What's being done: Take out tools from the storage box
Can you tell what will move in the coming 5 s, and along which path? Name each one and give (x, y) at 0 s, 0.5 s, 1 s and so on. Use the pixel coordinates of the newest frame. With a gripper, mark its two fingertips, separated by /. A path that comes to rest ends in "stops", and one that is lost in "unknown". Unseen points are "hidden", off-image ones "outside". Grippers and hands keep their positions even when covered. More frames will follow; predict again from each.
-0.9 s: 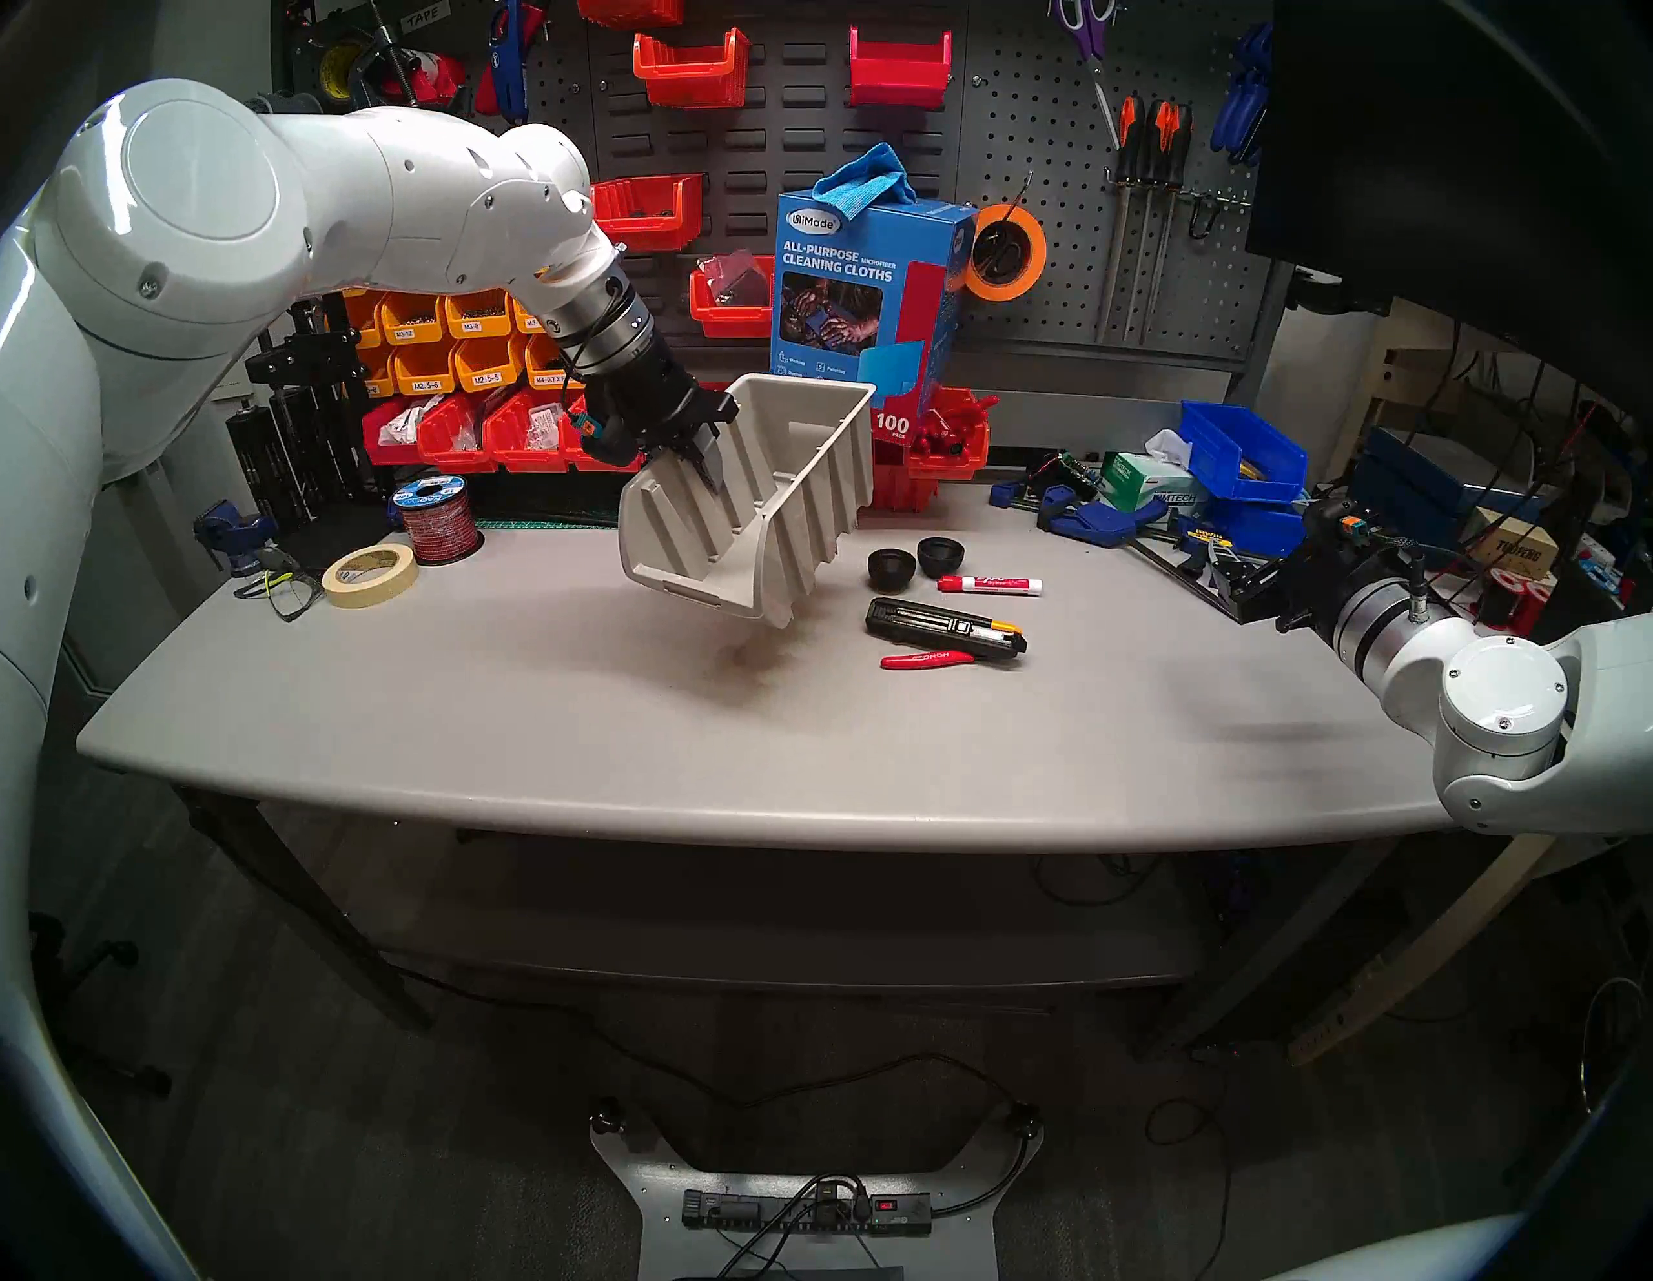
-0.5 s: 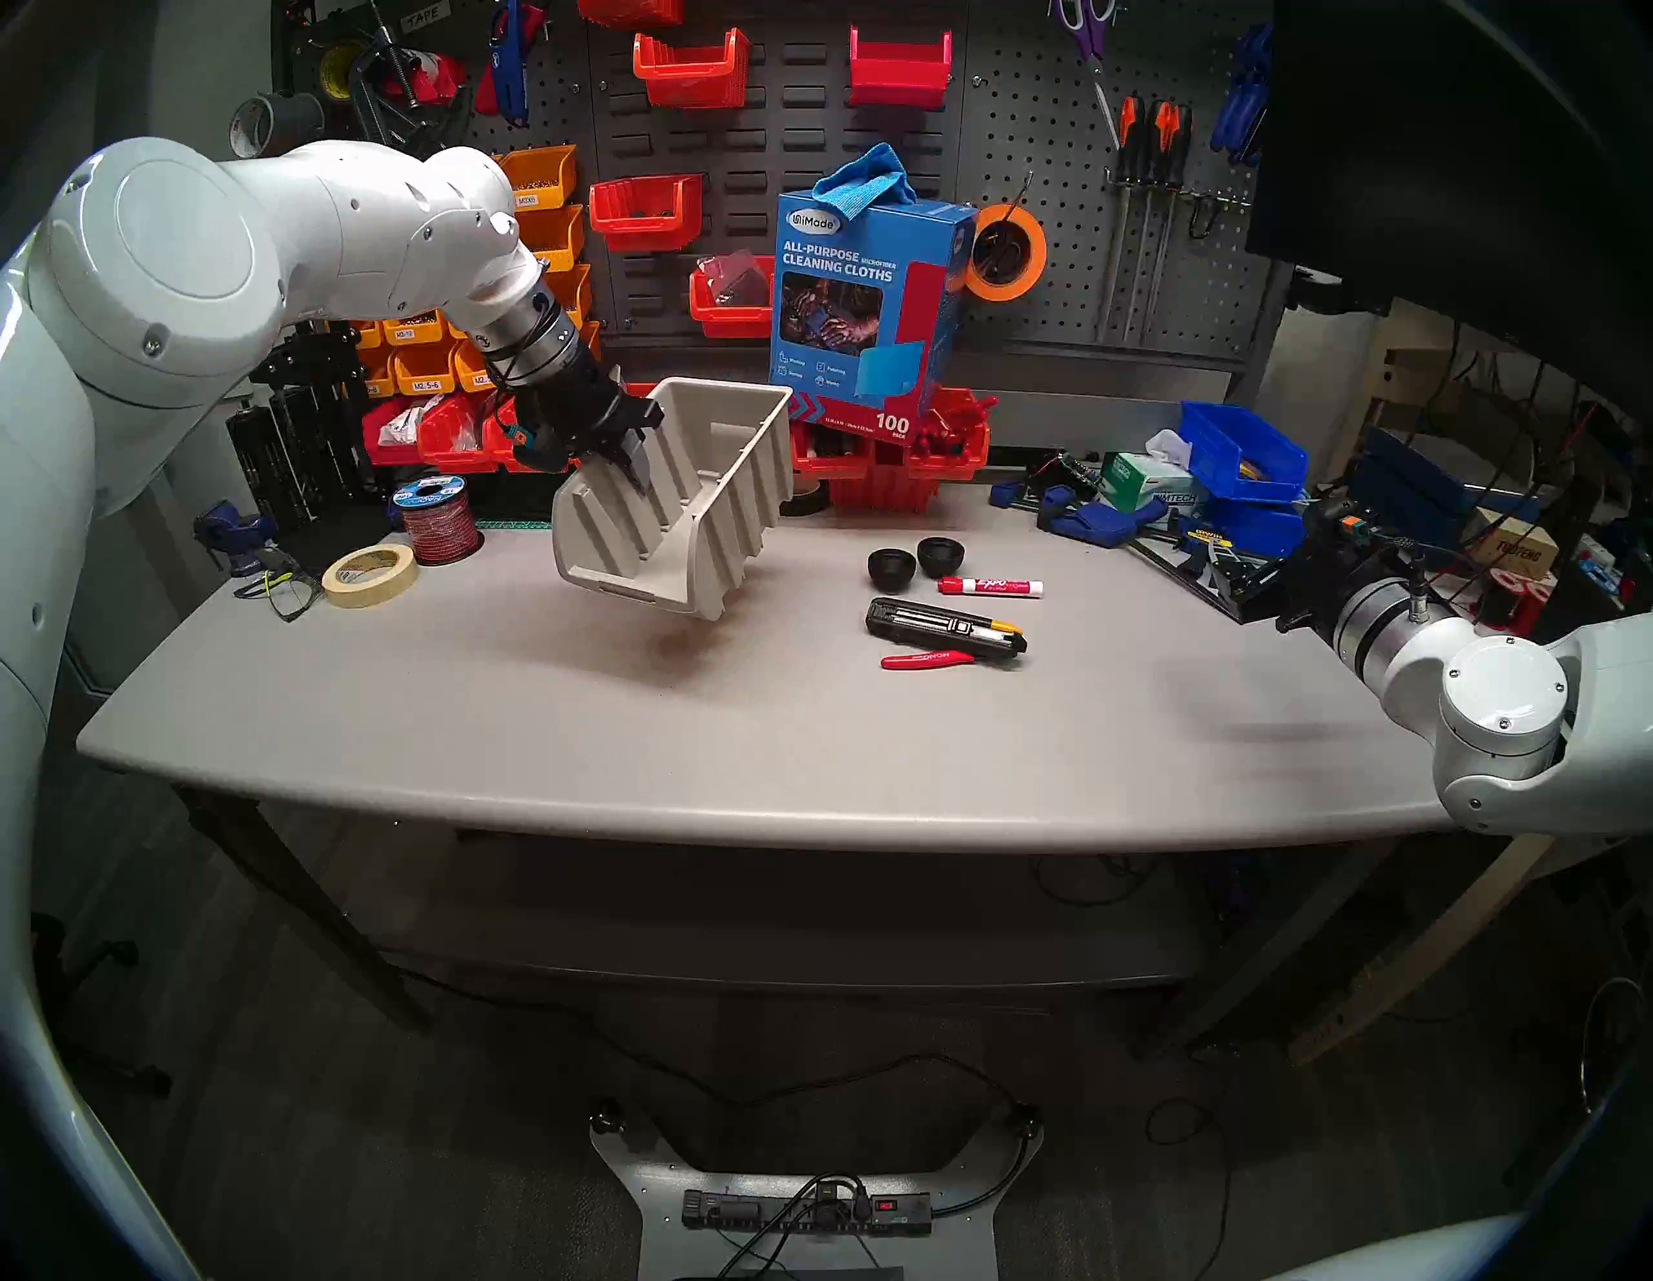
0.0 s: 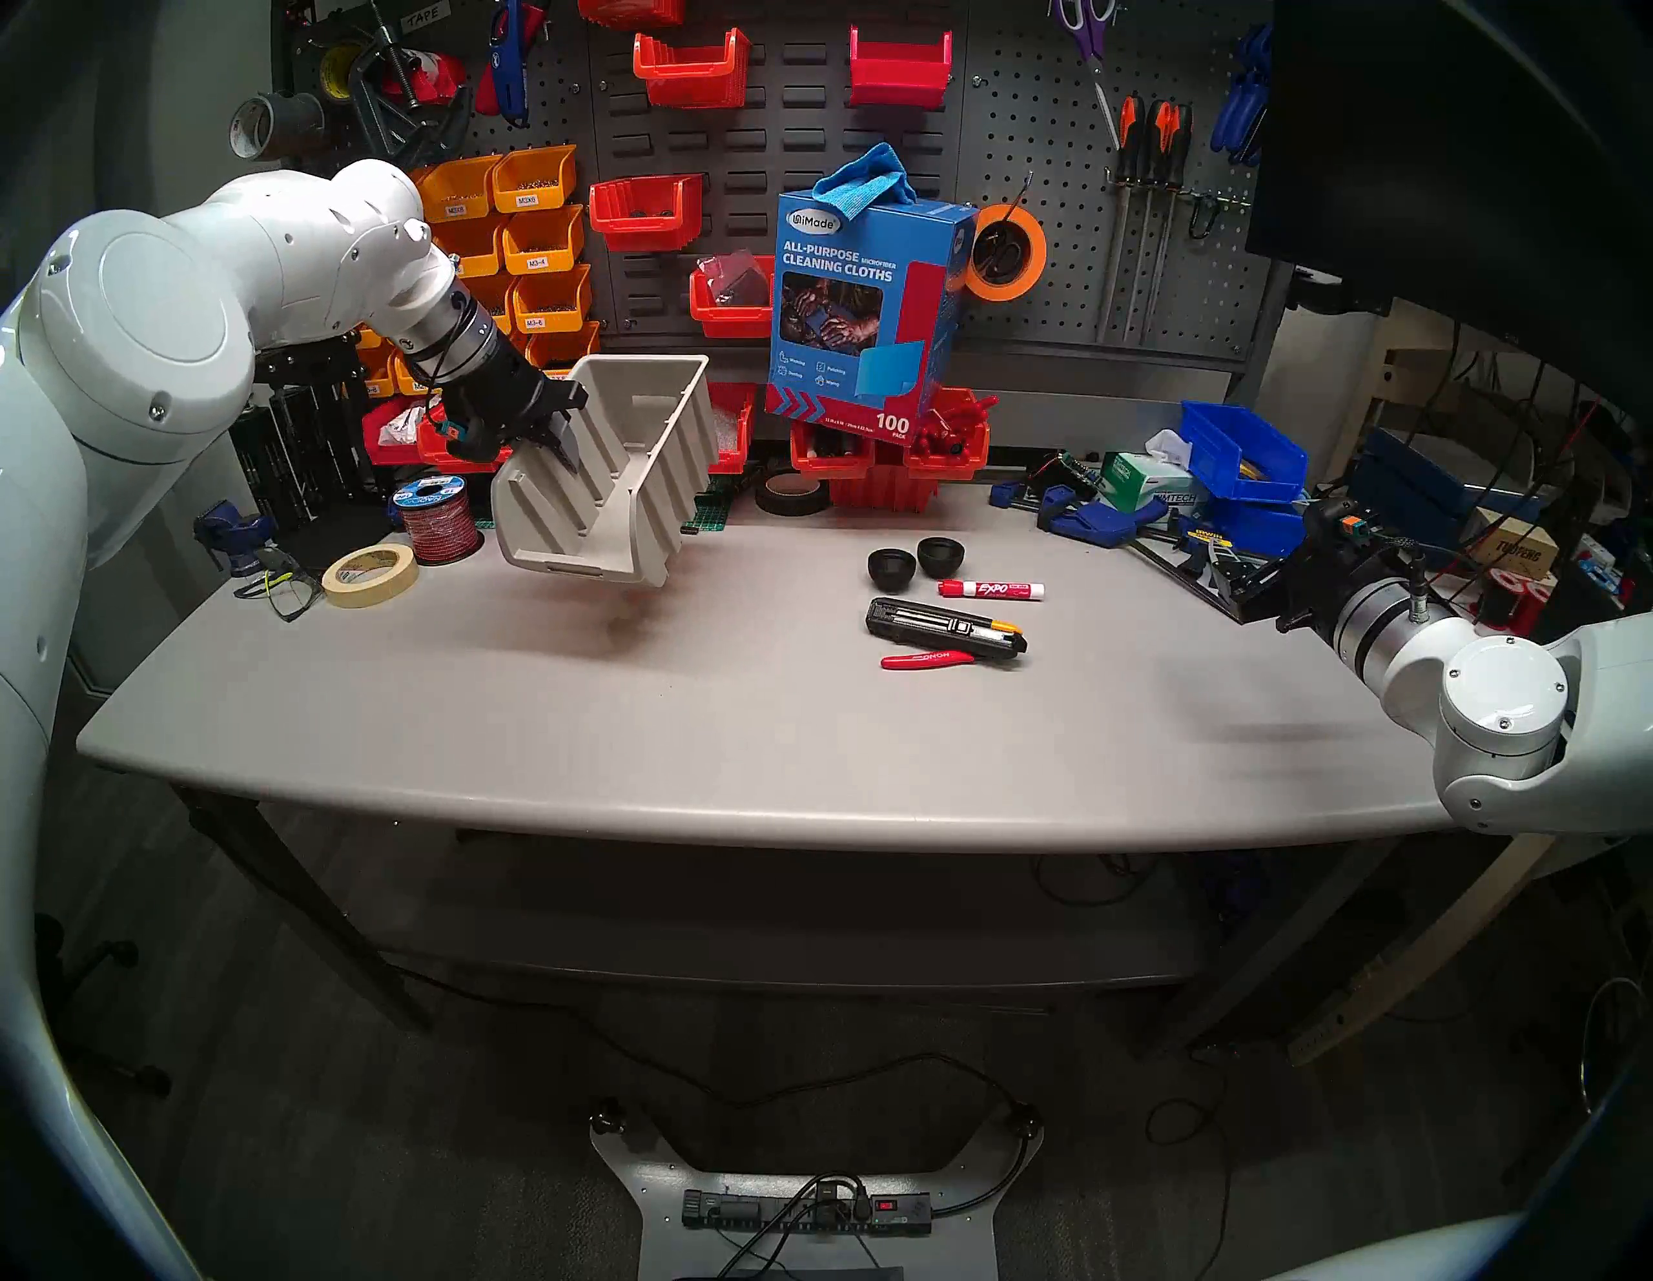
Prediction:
grey plastic storage bin: (604, 470) (555, 470) (561, 493) (566, 515) (570, 541) stops
robot's left gripper: (557, 436)/(549, 437) (506, 443)/(498, 445) (487, 457)/(479, 458) (491, 459)/(483, 461) (532, 449)/(469, 464) (554, 407)/(492, 428) (589, 281)/(529, 315) (639, 184)/(601, 250) (699, 199)/(688, 277) (696, 184)/(714, 264) (690, 199)/(733, 274)

